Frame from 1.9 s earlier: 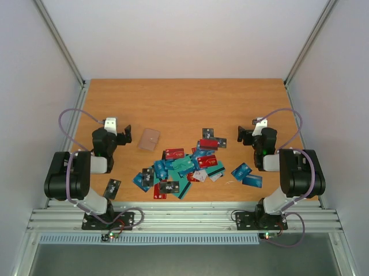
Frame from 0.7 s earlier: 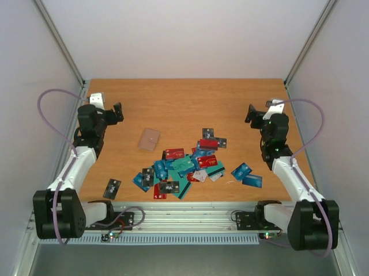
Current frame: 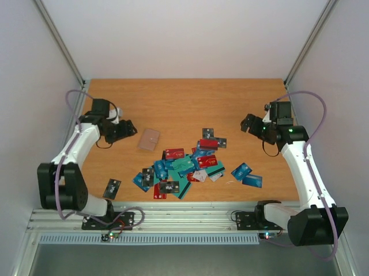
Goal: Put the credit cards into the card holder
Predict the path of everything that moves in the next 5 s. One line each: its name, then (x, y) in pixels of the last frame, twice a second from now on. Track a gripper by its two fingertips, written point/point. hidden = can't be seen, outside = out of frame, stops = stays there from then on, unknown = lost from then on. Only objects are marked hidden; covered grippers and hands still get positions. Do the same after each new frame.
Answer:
pink card holder: (149, 139) (149, 139) (150, 139) (150, 139) (161, 135) (171, 132) (179, 130) (180, 130) (182, 132) (184, 132) (185, 133)
robot's left gripper: (124, 137)/(138, 132) (134, 143)/(143, 141) (138, 144)/(145, 143) (144, 144)/(145, 144) (151, 140)/(152, 140) (165, 136)/(166, 136) (175, 137)/(176, 136) (178, 137)/(179, 137) (180, 139)/(181, 139) stops
robot's right gripper: (240, 127)/(261, 128) (235, 140)/(254, 141) (235, 142)/(254, 143) (235, 143)/(253, 143) (216, 140)/(231, 138) (188, 138)/(198, 136) (181, 139)/(189, 137) (183, 137)/(190, 136) (185, 137)/(188, 136) (186, 138)/(186, 138) (189, 137)/(189, 137)

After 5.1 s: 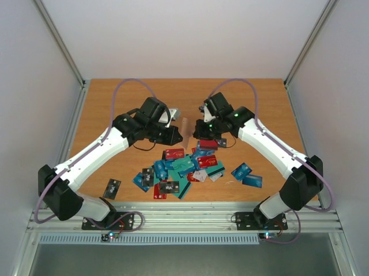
pink card holder: (186, 133) (188, 131) (185, 125) (182, 136) (182, 136) (182, 135) (181, 134) (181, 133) (183, 131) (187, 127) (189, 129)
robot's left gripper: (181, 140)/(182, 140) (181, 137)/(182, 137) (178, 129)/(179, 129) (163, 138)/(176, 135) (173, 138)/(187, 142) (175, 136)/(189, 142) (172, 135)/(187, 142) (170, 133)/(183, 140) (164, 126)/(177, 130) (169, 127)/(182, 130) (175, 122)/(187, 124)
robot's right gripper: (194, 136)/(194, 136) (199, 133)/(199, 133) (193, 125)/(193, 125) (190, 132)/(190, 132) (190, 131)/(190, 131) (189, 129)/(189, 129) (189, 128)/(189, 128) (190, 129)/(190, 129) (191, 132)/(191, 132) (192, 135)/(192, 135) (193, 136)/(193, 136)

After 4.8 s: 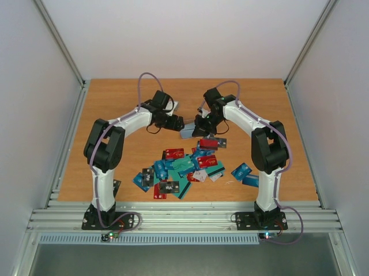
pink card holder: (188, 129) (190, 129) (190, 128) (178, 133) (171, 137) (168, 138) (165, 138) (163, 137) stops
robot's left gripper: (171, 124)/(185, 127) (183, 122)/(191, 123) (186, 121)/(187, 121) (164, 130)/(164, 130) (154, 139)/(155, 139) (154, 141)/(154, 140) (152, 143)/(154, 142) (137, 130)/(149, 123) (153, 136)/(163, 133) (150, 135)/(161, 133) (142, 150)/(154, 150)
robot's right gripper: (192, 136)/(192, 136) (193, 136)/(193, 136) (194, 134)/(194, 134) (197, 137)/(197, 137) (195, 137)/(200, 137) (179, 133)/(184, 133) (175, 142)/(179, 142) (174, 139)/(177, 139) (171, 132)/(174, 131) (171, 129)/(176, 128) (183, 136)/(191, 134)

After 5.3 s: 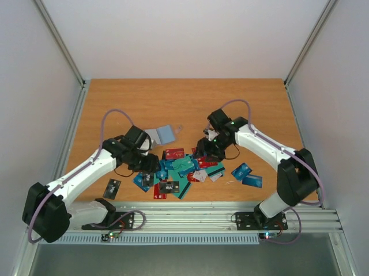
blue VIP card: (190, 168) (189, 168) (187, 169) (187, 169) (187, 169) (188, 169) (191, 166) (194, 162) (196, 160) stops
teal card: (182, 164) (182, 164) (182, 164) (182, 164) (182, 164) (183, 164) (185, 168) (187, 171) stops
teal card with black stripe: (182, 189) (182, 189) (182, 189) (182, 189) (182, 189) (183, 189) (184, 191) (186, 194) stops
robot's left gripper: (150, 168)/(161, 169) (161, 162)/(172, 165) (172, 160)/(182, 164) (175, 162)/(184, 165) (173, 160)/(183, 163) (174, 161)/(183, 165) (178, 168)/(186, 171) (180, 172)/(187, 174) (184, 174)/(191, 175) (181, 168)/(188, 170) (182, 171)/(186, 172)
robot's right gripper: (194, 160)/(204, 159) (198, 172)/(209, 174) (191, 170)/(201, 172) (189, 170)/(198, 173) (188, 170)/(196, 172) (188, 171)/(196, 173) (188, 172)/(195, 174) (188, 172)/(195, 174) stops

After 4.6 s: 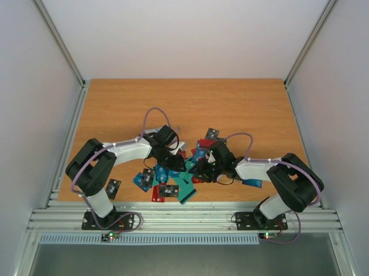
blue VIP card: (197, 158) (197, 157) (197, 157) (196, 155) (195, 154) (193, 152) (189, 150) (190, 153) (188, 154) (186, 153) (180, 143)
robot's left gripper: (181, 170)/(186, 171) (182, 171)/(187, 172) (185, 173)/(189, 174) (187, 175)/(191, 176) (184, 167)/(192, 169) (175, 163)/(185, 164) (165, 157)/(173, 157) (168, 152)/(176, 149) (174, 150)/(181, 146) (181, 148)/(182, 147) (177, 139)/(177, 139)
robot's right gripper: (189, 174)/(195, 176) (189, 174)/(194, 176) (189, 175)/(193, 176) (191, 177)/(192, 177) (193, 178)/(193, 178) (189, 173)/(189, 173) (186, 172)/(186, 172) (188, 176)/(188, 176) (187, 177)/(187, 177) (186, 176)/(186, 176) (188, 176)/(189, 175)

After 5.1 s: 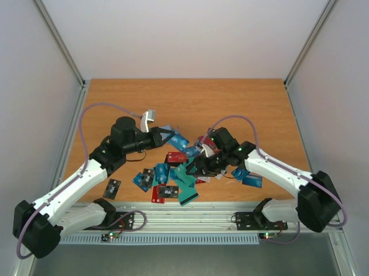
blue VIP card: (178, 140) (178, 150) (183, 156) (189, 158) (188, 148) (182, 136) (179, 133) (177, 134) (169, 132) (159, 130) (148, 127)
teal card: (185, 175) (187, 182) stops
robot's left gripper: (174, 134)/(174, 134) (175, 142)/(175, 142) (185, 148)/(185, 148) (190, 149)/(190, 149) (180, 135)/(186, 137) (180, 131)/(181, 131) (177, 133)/(178, 132) (173, 137)/(174, 137) (174, 138)/(174, 138) (161, 131)/(161, 131) (148, 130)/(148, 130)
robot's right gripper: (188, 176)/(194, 173) (198, 168)/(210, 160) (192, 167)/(193, 161) (188, 158)/(188, 158) (186, 149)/(186, 149) (180, 135)/(180, 135) (178, 133)/(178, 133) (178, 135)/(178, 135) (176, 135)/(176, 135) (176, 124)/(179, 121) (168, 123)/(173, 123)

